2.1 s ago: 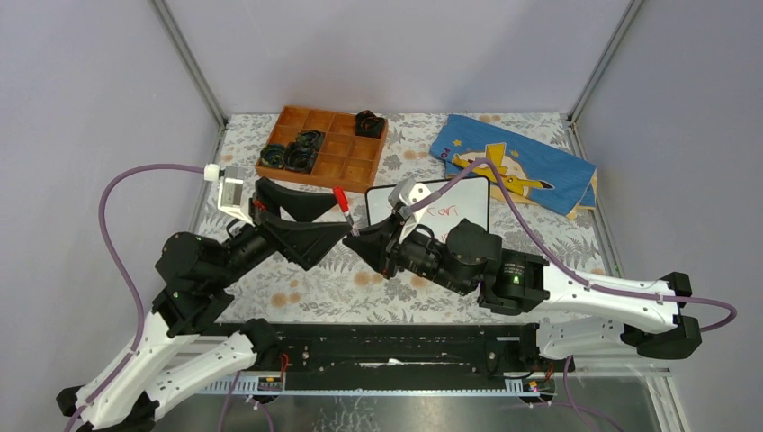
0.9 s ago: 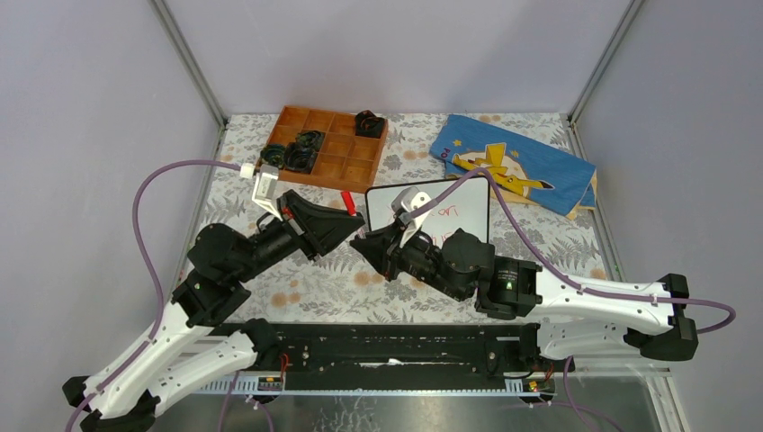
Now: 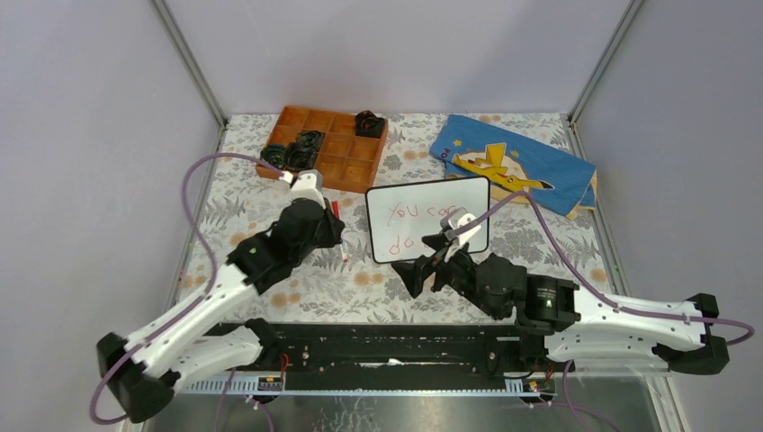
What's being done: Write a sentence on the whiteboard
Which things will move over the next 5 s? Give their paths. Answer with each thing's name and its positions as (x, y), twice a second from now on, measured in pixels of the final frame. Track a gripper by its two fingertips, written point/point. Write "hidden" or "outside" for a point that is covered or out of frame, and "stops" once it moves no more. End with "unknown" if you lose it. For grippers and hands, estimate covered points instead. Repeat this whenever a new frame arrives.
white marker with red cap: (340, 232) (323, 246) (328, 257) stops
robot's left gripper: (342, 224)/(342, 224) (328, 243)/(328, 243) (329, 252)/(329, 252) (329, 251)/(329, 251) (329, 250)/(330, 250) (329, 250)/(332, 249) (329, 250)/(333, 249) (330, 250)/(333, 249) (325, 249)/(338, 247) (306, 224)/(332, 218) (302, 213)/(331, 206)
robot's right gripper: (393, 261)/(422, 237) (407, 261)/(437, 241) (409, 264)/(440, 244) (409, 264)/(439, 244) (408, 264)/(438, 245) (408, 263)/(439, 244) (409, 263)/(439, 244) (409, 262)/(440, 244) (411, 261)/(441, 243) (412, 253)/(445, 234) (395, 227)/(435, 213)

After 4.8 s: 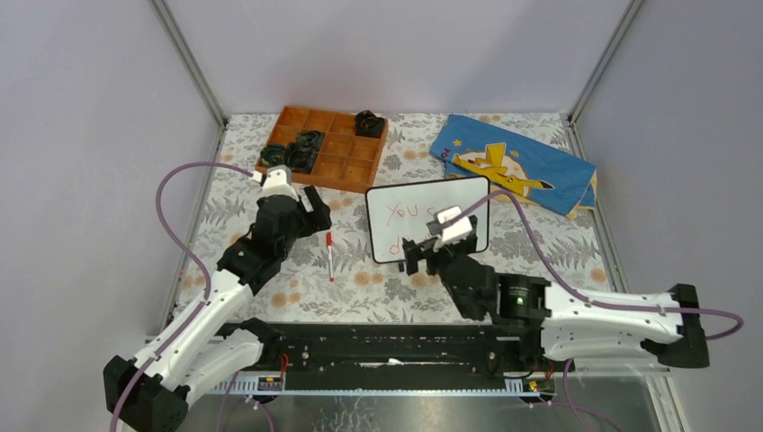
robot's left gripper: (300, 214)/(329, 208) (299, 213)/(330, 204) (310, 244)/(341, 239) (314, 248)/(343, 245) (320, 257)/(334, 255) (322, 253)/(328, 252) (312, 242)/(339, 236) (292, 160)/(324, 150) (296, 98)/(336, 93) (272, 116)/(316, 117) (273, 106)/(317, 108)
robot's right gripper: (405, 237)/(443, 221) (393, 217)/(433, 204) (414, 221)/(453, 210) (417, 228)/(455, 218) (426, 225)/(464, 216) (431, 223)/(470, 214) (434, 221)/(473, 211) (419, 151)/(467, 146) (450, 36)/(508, 45) (463, 142)/(518, 129) (536, 94)/(589, 99)

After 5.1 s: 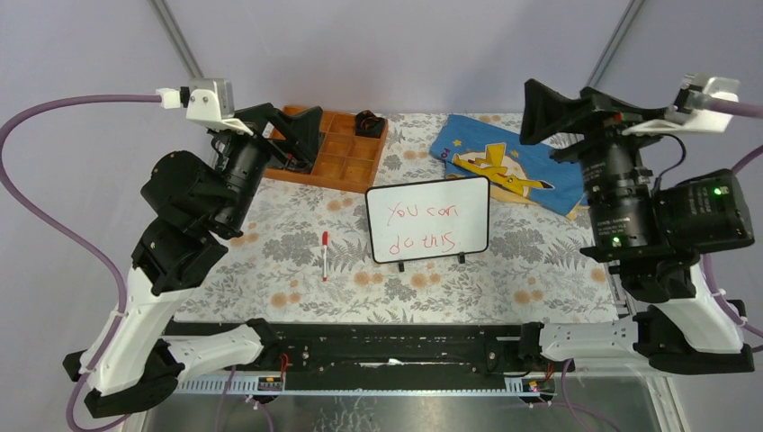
robot's right gripper: (525, 80)/(579, 86) (461, 82)/(511, 85) (455, 111)/(501, 110) (453, 114)/(500, 113) (453, 114)/(500, 113) (453, 114)/(500, 113) (453, 114)/(500, 113) (453, 114)/(500, 113) (453, 114)/(500, 113) (453, 114)/(500, 113) (449, 122)/(495, 119)

